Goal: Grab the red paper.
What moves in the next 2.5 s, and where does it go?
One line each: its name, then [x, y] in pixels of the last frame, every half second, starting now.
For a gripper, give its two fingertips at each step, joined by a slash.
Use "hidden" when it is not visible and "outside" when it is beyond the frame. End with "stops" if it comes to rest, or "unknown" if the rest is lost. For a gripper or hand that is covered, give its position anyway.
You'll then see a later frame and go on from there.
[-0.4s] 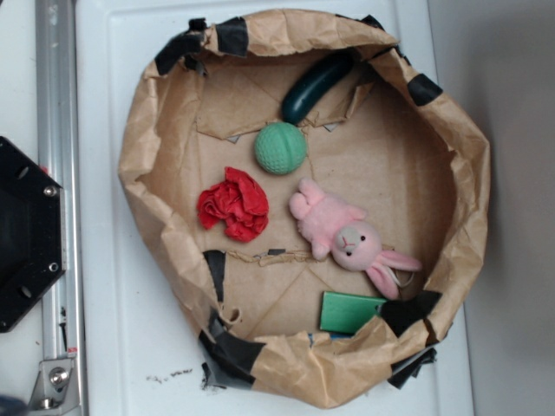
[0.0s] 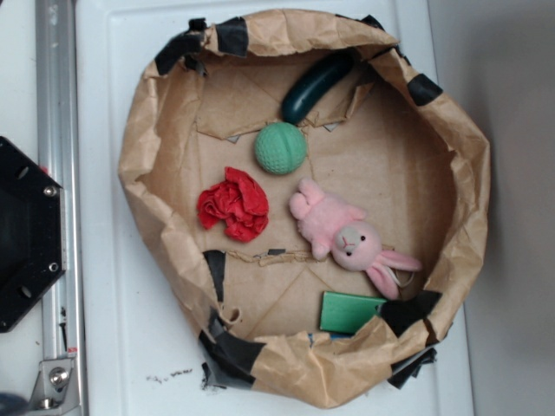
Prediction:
pink plush bunny: [346, 236] [346, 236] [346, 236] [346, 236] [354, 239] [362, 242]
black robot gripper: outside outside [242, 188]/[223, 127] [235, 203]/[222, 143] [246, 225]/[245, 156] [258, 244]/[268, 166]

